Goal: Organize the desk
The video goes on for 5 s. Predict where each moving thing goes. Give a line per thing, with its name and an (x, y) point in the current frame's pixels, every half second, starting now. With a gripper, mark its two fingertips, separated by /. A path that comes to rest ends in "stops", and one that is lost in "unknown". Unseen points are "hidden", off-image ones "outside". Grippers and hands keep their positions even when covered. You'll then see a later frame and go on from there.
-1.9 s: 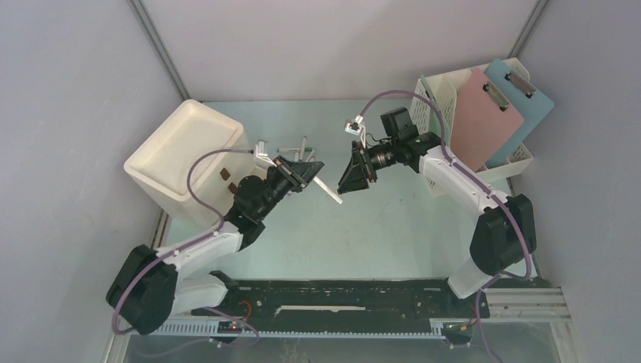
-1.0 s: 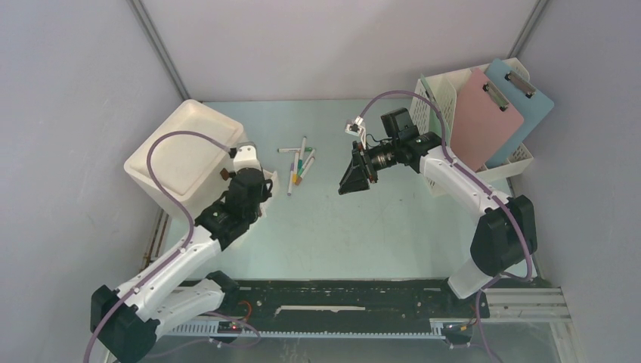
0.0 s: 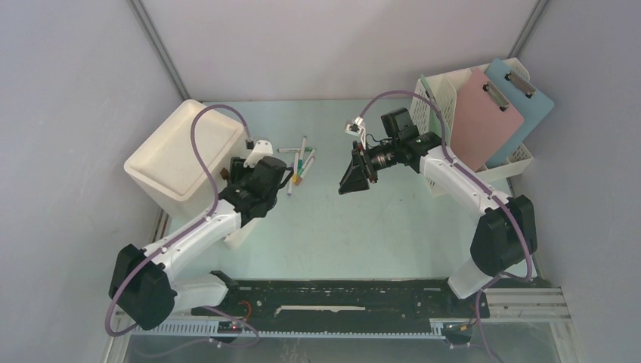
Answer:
robot's left gripper: (228, 176)/(243, 177) (235, 174)/(265, 173) (264, 175)/(293, 176) (279, 176)/(306, 178) (287, 175)/(311, 177) (289, 177)/(305, 178) (287, 181)/(294, 182) (289, 183)/(293, 183) (293, 183)/(293, 183) (294, 178)/(294, 178) (288, 174)/(288, 174)
robot's right gripper: (338, 192)/(339, 185) (338, 192)/(339, 185) (339, 192)/(340, 185) (339, 191)/(340, 184) (341, 186)/(344, 179) (348, 171)/(358, 167) stops

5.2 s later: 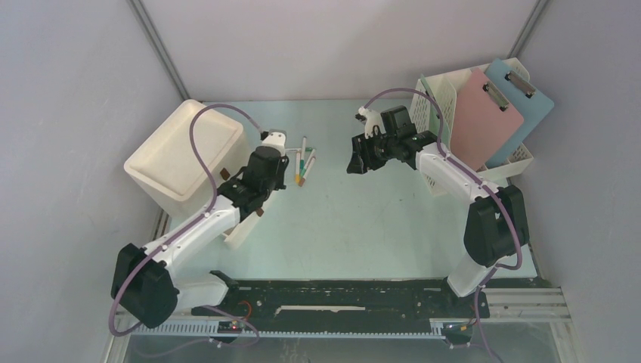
robot's left gripper: (278, 172)/(278, 172) (260, 180)/(260, 180) (251, 185)/(251, 185) (241, 188)/(259, 188) (242, 172)/(272, 173) (248, 178)/(277, 185) stops
robot's right gripper: (348, 170)/(358, 166) (348, 170)/(358, 166) (348, 170)/(358, 166) (351, 165)/(361, 161) (352, 166)/(361, 159) (358, 160)/(368, 149) (334, 155)/(345, 146) (304, 159)/(317, 156) (307, 171)/(316, 169) stops

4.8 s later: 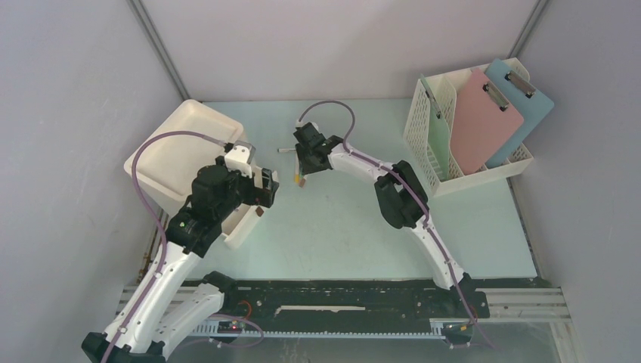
brown-capped marker: (307, 172) (313, 175) (322, 181) (339, 176) (345, 172) (346, 179) (346, 182) (342, 186) (324, 191) (307, 194) (291, 196)
robot's left gripper: (249, 175)/(277, 183) (249, 175)/(277, 183) (249, 174)/(277, 183) (263, 174)/(289, 183) (301, 175)/(316, 178) (320, 163)/(330, 162) (336, 166)/(339, 165) (340, 167)/(340, 167) (320, 171)/(320, 171) (309, 181)/(309, 181) (295, 184)/(295, 184)
robot's right gripper: (305, 172)/(314, 170) (312, 177)/(318, 175) (325, 183)/(326, 183) (341, 184)/(342, 184) (349, 172)/(349, 172) (346, 183)/(346, 182) (345, 184)/(345, 183) (345, 187)/(346, 183) (351, 194)/(354, 184) (359, 192)/(362, 180) (362, 192)/(364, 180)

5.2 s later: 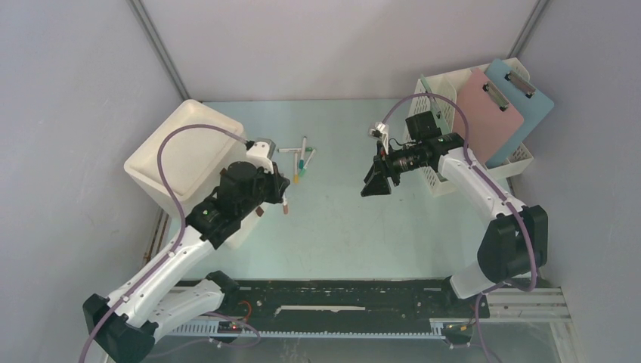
brown-capped marker: (283, 198) (273, 198) hidden hidden hidden (236, 212) hidden hidden hidden hidden hidden
robot's left gripper: (287, 180)/(287, 180) (271, 180)/(271, 180) (254, 182)/(254, 182) (241, 183)/(256, 188) (241, 170)/(273, 176) (236, 178)/(267, 185) stops
robot's right gripper: (362, 193)/(365, 181) (362, 193)/(365, 181) (362, 194)/(364, 182) (362, 195)/(364, 183) (362, 195)/(364, 183) (361, 195)/(365, 183) (334, 169)/(342, 156) (305, 156)/(317, 149) (300, 152)/(308, 151) (301, 155)/(308, 154) (302, 156)/(307, 156)

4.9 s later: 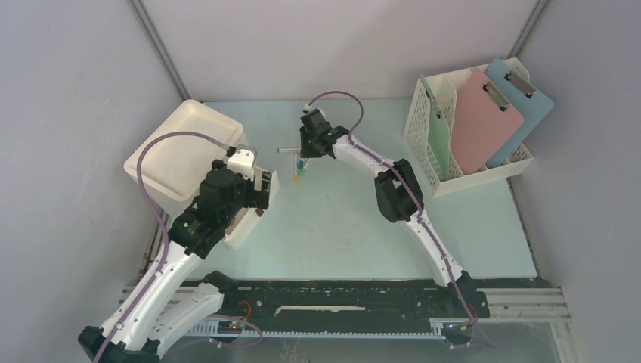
teal-capped marker: (302, 152) (302, 154) (302, 161) (306, 171) (317, 180) (330, 178) (328, 183) stops
robot's left gripper: (237, 178)/(268, 185) (237, 177)/(268, 185) (237, 177)/(268, 185) (238, 177)/(269, 185) (244, 175)/(274, 183) (276, 165)/(300, 172) (295, 158)/(310, 161) (297, 149)/(308, 150) (307, 165)/(316, 162) (309, 169)/(316, 164) (318, 171)/(322, 166)
robot's right gripper: (302, 156)/(307, 156) (302, 158)/(307, 158) (302, 168)/(306, 167) (311, 179)/(312, 178) (319, 184)/(320, 184) (334, 184)/(335, 183) stops

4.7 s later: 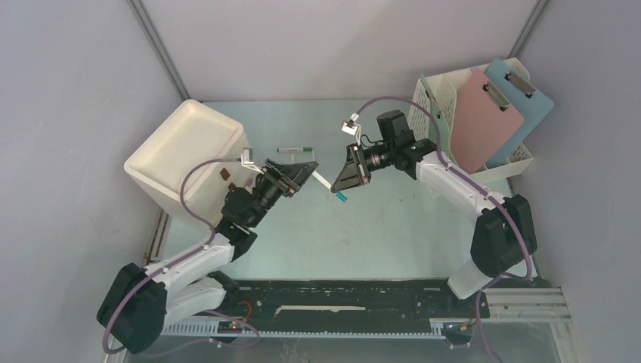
teal-capped marker: (329, 185) (329, 184) (327, 182) (311, 181) (288, 189) (266, 196) hidden hidden hidden hidden hidden
robot's left gripper: (311, 167)/(316, 162) (325, 172)/(326, 171) (325, 170)/(325, 170) (308, 168)/(308, 168) (283, 176)/(283, 176) (265, 186)/(265, 186) (252, 190)/(252, 190) (245, 187)/(245, 187) (232, 192)/(248, 194) (237, 180)/(269, 181) (255, 171)/(283, 173)
robot's right gripper: (332, 189)/(332, 188) (333, 187)/(334, 187) (335, 190)/(335, 188) (339, 201)/(342, 188) (346, 194)/(353, 173) (343, 191)/(351, 162) (346, 182)/(354, 154) (345, 184)/(353, 156) (346, 187)/(355, 159) (348, 192)/(359, 165) (349, 189)/(362, 166)

